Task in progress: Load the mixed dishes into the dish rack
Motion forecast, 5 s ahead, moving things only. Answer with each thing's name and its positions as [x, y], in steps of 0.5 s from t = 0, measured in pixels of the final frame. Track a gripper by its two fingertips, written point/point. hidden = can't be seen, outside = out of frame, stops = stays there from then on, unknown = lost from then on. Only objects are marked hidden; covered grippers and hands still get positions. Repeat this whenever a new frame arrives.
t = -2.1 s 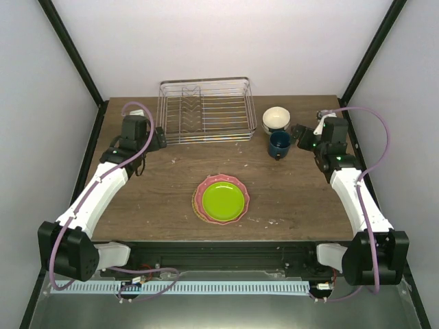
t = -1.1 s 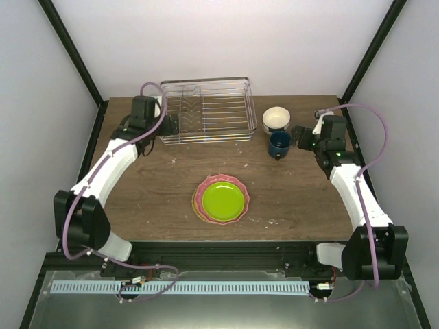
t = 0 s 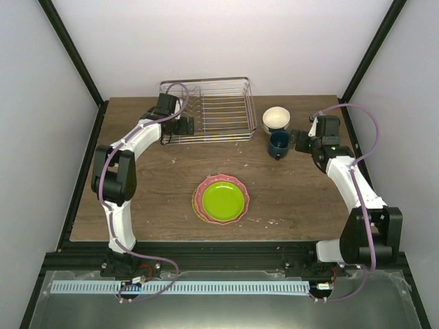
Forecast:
wire dish rack: [206, 113] [205, 116] [203, 121] [196, 127] [192, 134] [192, 135] [192, 135] [192, 135] [193, 137] stops
robot's left gripper: [171, 127]/[193, 126] [168, 135]/[190, 135] [163, 141]/[185, 141] [156, 151]/[179, 151] [149, 158]/[173, 157] [132, 143]/[156, 137] [117, 144]/[140, 135] [115, 149]/[137, 138] [114, 149]/[135, 138] [113, 144]/[135, 133] [116, 114]/[136, 104]
robot's right gripper: [290, 136]/[314, 141] [289, 136]/[314, 141] [287, 136]/[311, 141] [282, 130]/[305, 135] [254, 131]/[277, 132] [240, 136]/[262, 134] [238, 141]/[260, 139] [239, 149]/[261, 146] [241, 155]/[264, 151] [243, 157]/[266, 153] [251, 128]/[277, 125]

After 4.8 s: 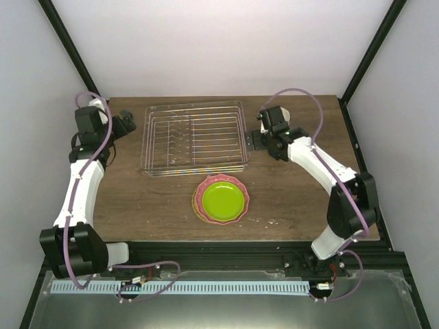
robot's left gripper: [110, 124]/[132, 114] [128, 122]/[146, 115] [152, 130]/[174, 131] [177, 160]/[198, 165] [194, 184]/[214, 191] [200, 187]/[221, 193] [199, 191]/[219, 197] [200, 193]/[220, 198] stops
robot's right gripper: [248, 140]/[273, 136] [255, 131]/[282, 128] [256, 136]/[282, 133] [251, 149]/[275, 144] [252, 149]/[276, 144] [254, 150]/[278, 145] [254, 151]/[279, 146] [253, 151]/[278, 146] [253, 152]/[278, 147] [253, 152]/[277, 147] [259, 145]/[284, 142]

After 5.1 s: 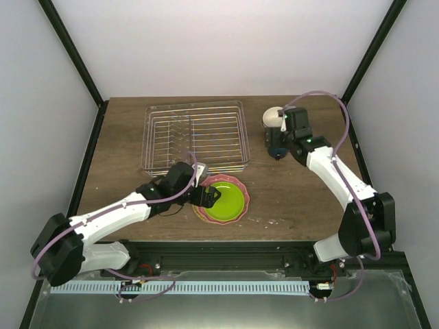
cream and teal bowl: [276, 119] [276, 119] [276, 119] [276, 119] [275, 114] [265, 108] [246, 126] [239, 131] [231, 139] [229, 141] [229, 141]
robot's left gripper: [201, 189]/[221, 195] [196, 175]/[218, 183] [192, 169]/[215, 177] [192, 170]/[215, 177] [196, 165]/[219, 172] [199, 145]/[224, 152] [201, 142]/[226, 148] [203, 139]/[228, 145] [202, 137]/[226, 142] [211, 138]/[216, 139] [214, 137]/[216, 138]
robot's right gripper: [267, 134]/[291, 133] [285, 116]/[299, 117] [285, 120]/[296, 121] [288, 119]/[289, 120] [290, 110]/[292, 110] [272, 107]/[274, 107] [262, 120]/[263, 119] [253, 125]/[255, 125] [240, 132]/[242, 132] stops

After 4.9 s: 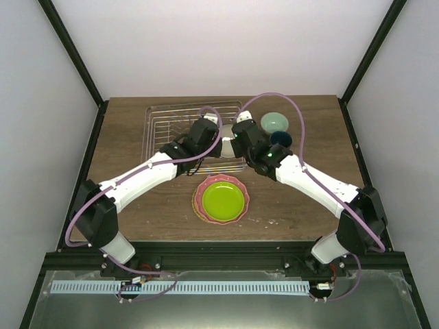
cream and teal bowl: [229, 141] [225, 145] [215, 143] [211, 140] [212, 139] [211, 139] [212, 140] [213, 139] [214, 139] [217, 139] [221, 134]
robot's left gripper: [214, 137]/[216, 138] [210, 141]/[211, 141] [197, 140]/[199, 140] [197, 139]/[198, 139] [203, 140]/[203, 140] [202, 140]/[203, 140] [202, 139]/[203, 139] [205, 139]/[206, 139] [206, 138]/[207, 138] [197, 139]/[212, 138] [166, 135]/[187, 133]
robot's right gripper: [242, 134]/[244, 133] [234, 132]/[243, 129] [229, 138]/[254, 130] [223, 150]/[242, 138] [215, 160]/[227, 146] [217, 156]/[232, 143] [214, 155]/[228, 143] [212, 153]/[225, 143] [214, 150]/[225, 143] [215, 151]/[227, 144] [215, 130]/[231, 123]

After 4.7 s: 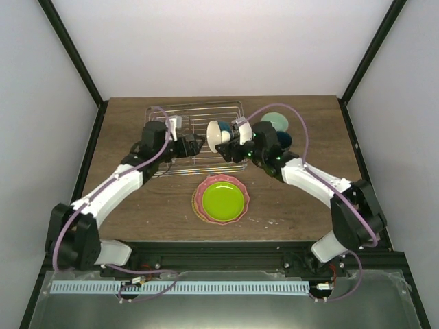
robot's left gripper: [186, 141]/[204, 139] [158, 137]/[180, 135] [144, 138]/[167, 134] [144, 139]/[167, 134] [144, 139]/[167, 134] [146, 139]/[168, 135] [148, 141]/[170, 137] [156, 144]/[178, 141] stops
robot's right gripper: [216, 146]/[230, 139] [213, 128]/[230, 120] [218, 133]/[232, 122] [223, 136]/[234, 123] [218, 140]/[233, 122] [216, 147]/[230, 129] [216, 124]/[238, 108] [285, 114]/[309, 116] [280, 127]/[300, 130] [280, 127]/[294, 129] [282, 128]/[285, 128]

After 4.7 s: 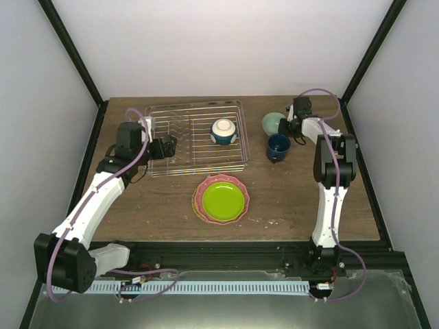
pale green bowl: [276, 125] [275, 113] [273, 102] [246, 115] [218, 141] [204, 142] [198, 145] [194, 147] [182, 149] [190, 145] [198, 161]
robot's left gripper: [154, 142]/[177, 140] [157, 141]/[180, 139] [167, 141]/[190, 140] [173, 135]/[195, 136] [173, 136]/[196, 136] [178, 140]/[196, 141] [186, 142]/[190, 142] [183, 145]/[184, 145] [175, 150]/[176, 149] [188, 142]/[188, 142] [197, 157]/[197, 157]
robot's right gripper: [280, 130]/[288, 131] [282, 126]/[284, 126] [289, 108]/[291, 108] [257, 112]/[260, 111] [225, 136]/[227, 135] [213, 133]/[215, 132] [207, 137]/[210, 136] [196, 142]/[209, 135] [212, 152]/[232, 139] [226, 161]/[234, 147] [225, 169]/[223, 152]

